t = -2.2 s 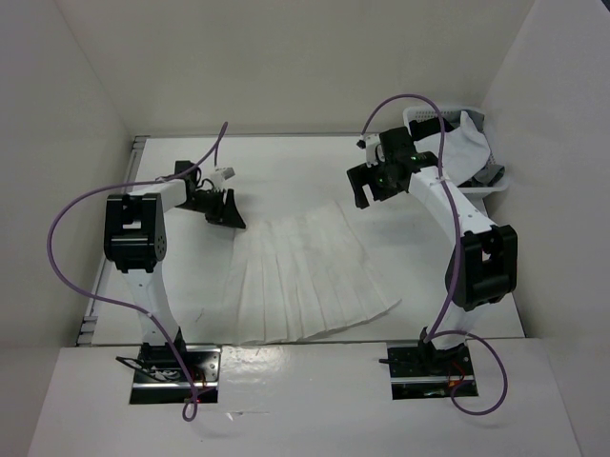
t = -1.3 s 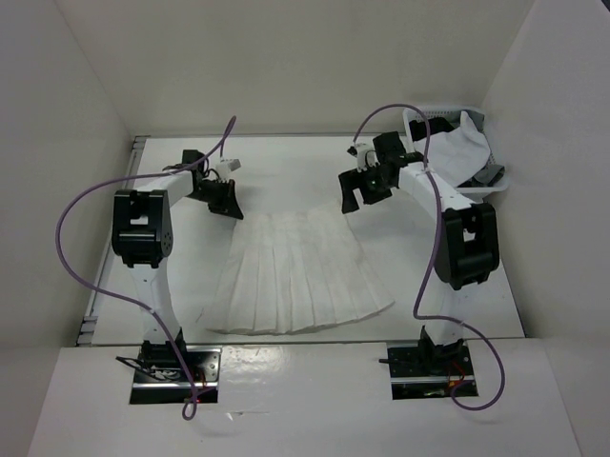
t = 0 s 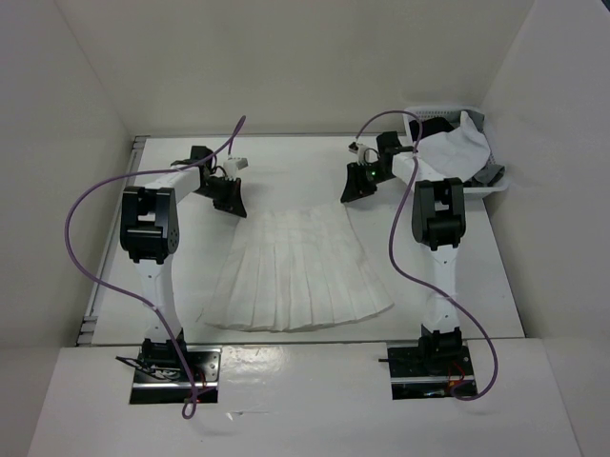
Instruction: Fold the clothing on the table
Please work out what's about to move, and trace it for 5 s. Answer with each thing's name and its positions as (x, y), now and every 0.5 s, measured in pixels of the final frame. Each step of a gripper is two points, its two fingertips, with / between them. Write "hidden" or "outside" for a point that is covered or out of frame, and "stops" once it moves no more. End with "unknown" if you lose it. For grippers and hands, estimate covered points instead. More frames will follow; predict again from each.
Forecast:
white pleated skirt: (295, 272) (295, 272) (295, 254) (293, 231) (287, 212) (290, 221) (286, 251) (278, 279) (268, 295) (273, 286) (275, 232)
robot's left gripper: (246, 216)/(246, 216) (246, 216)/(246, 216) (245, 198)/(245, 198) (242, 180)/(242, 180) (235, 154)/(235, 154) (232, 180)/(232, 180) (230, 218)/(230, 218) (222, 235)/(222, 235) (213, 250)/(213, 250) (215, 228)/(215, 228) (220, 175)/(220, 175)
robot's right gripper: (341, 202)/(346, 201) (337, 205)/(339, 204) (338, 195)/(338, 195) (340, 161)/(340, 161) (344, 150)/(344, 150) (352, 172)/(352, 172) (346, 226)/(346, 226) (329, 273)/(329, 273) (326, 292)/(326, 292) (332, 230)/(332, 230) (338, 169)/(338, 169)

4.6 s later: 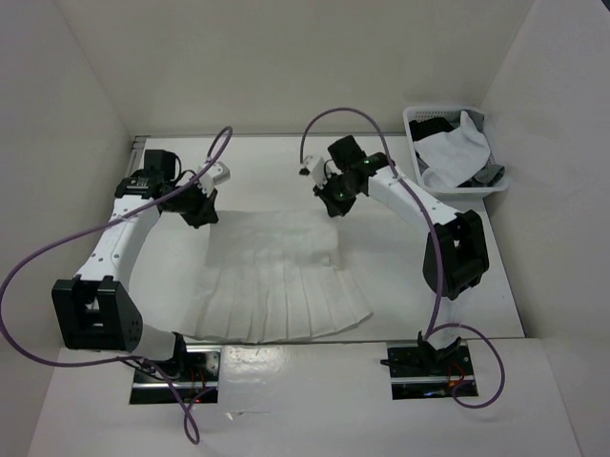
white pleated skirt: (275, 279) (275, 221) (275, 251) (270, 277) (260, 297) (266, 305) (270, 307) (272, 308) (272, 302) (272, 294) (282, 270)
robot's left gripper: (216, 219)/(216, 219) (220, 172)/(220, 172) (217, 211)/(217, 211) (208, 232)/(208, 232) (207, 246)/(207, 246) (196, 250)/(206, 264) (183, 236)/(201, 251) (152, 222)/(183, 227) (135, 229)/(169, 228) stops
robot's right gripper: (333, 213)/(333, 213) (338, 166)/(338, 166) (337, 194)/(337, 194) (311, 270)/(311, 270) (309, 303)/(309, 303) (314, 319)/(314, 319) (321, 343)/(313, 322) (297, 330)/(294, 304) (280, 324)/(287, 297) (280, 305)/(290, 277) (305, 253)/(312, 225)

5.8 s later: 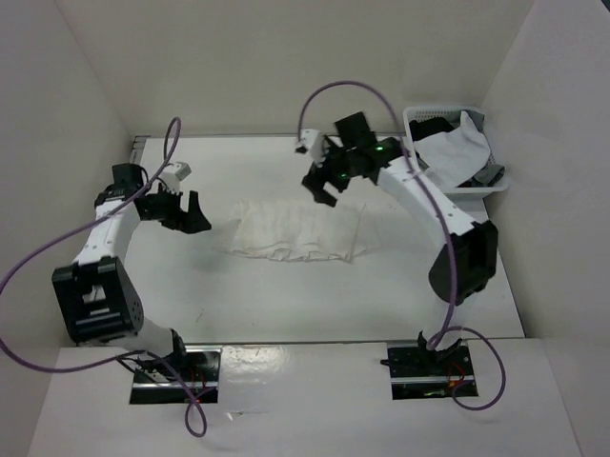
white pleated skirt: (299, 230) (299, 230) (299, 230) (299, 230) (297, 230) (290, 230) (277, 226) stops
robot's left gripper: (191, 219)/(211, 226) (221, 215)/(233, 219) (227, 206)/(238, 211) (239, 206)/(249, 211) (245, 213)/(245, 213) (228, 217)/(228, 217) (217, 216)/(217, 216) (221, 214)/(221, 214) stops
robot's right gripper: (316, 200)/(328, 172) (393, 225)/(415, 206) (408, 223)/(432, 209) (408, 222)/(431, 209) (407, 223)/(431, 210) (389, 226)/(409, 218) (352, 217)/(367, 209) (350, 226)/(364, 220) (334, 230)/(345, 225) (328, 233)/(334, 231) (330, 237)/(330, 237)

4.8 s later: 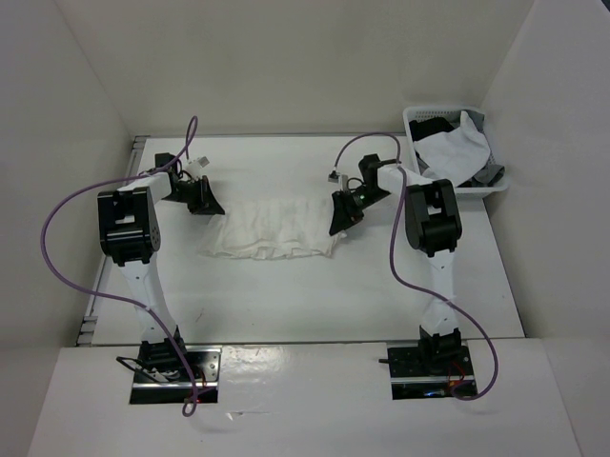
white pleated skirt: (273, 228) (279, 226) (293, 220) (292, 219) (290, 220) (290, 221) (288, 224) stops
robot's left gripper: (224, 213)/(224, 213) (225, 213)/(225, 213) (239, 219)/(239, 219) (251, 219)/(251, 219) (252, 218)/(252, 218) (255, 218)/(255, 218) (258, 220)/(258, 220) stops
robot's right gripper: (329, 234)/(333, 234) (334, 234)/(334, 234) (359, 211)/(359, 211) (346, 191)/(346, 191) (314, 202)/(314, 202) (292, 203)/(292, 203) (276, 216)/(276, 216) (271, 229)/(271, 229) (266, 230)/(267, 228) (258, 236)/(263, 224) (256, 249)/(262, 229)

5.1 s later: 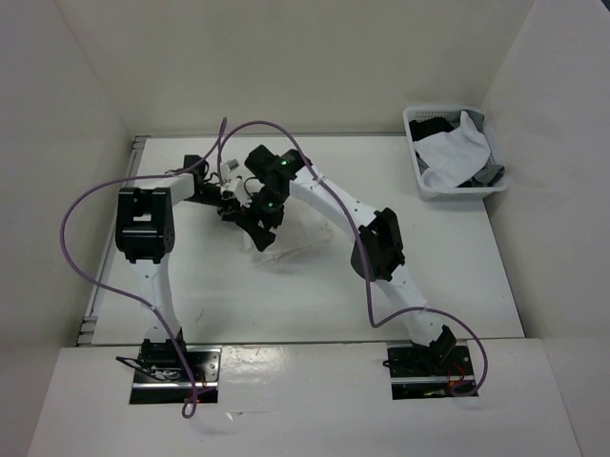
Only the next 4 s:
white pleated skirt: (284, 227) (278, 226) (278, 226) (278, 226) (291, 224) (298, 226) stops
robot's left gripper: (248, 221)/(259, 215) (186, 217)/(203, 210) (260, 182)/(265, 187) (277, 202)/(278, 203) (298, 214)/(297, 214) (292, 199)/(294, 202) (186, 171)/(208, 183) (125, 228)/(157, 225) (123, 228)/(154, 225)
robot's right gripper: (259, 251)/(265, 231) (322, 213)/(334, 193) (390, 235)/(410, 222) (407, 232)/(429, 223) (410, 234)/(432, 227) (409, 234)/(430, 226) (410, 240)/(435, 230) (431, 226)/(465, 225) (444, 221)/(480, 224)

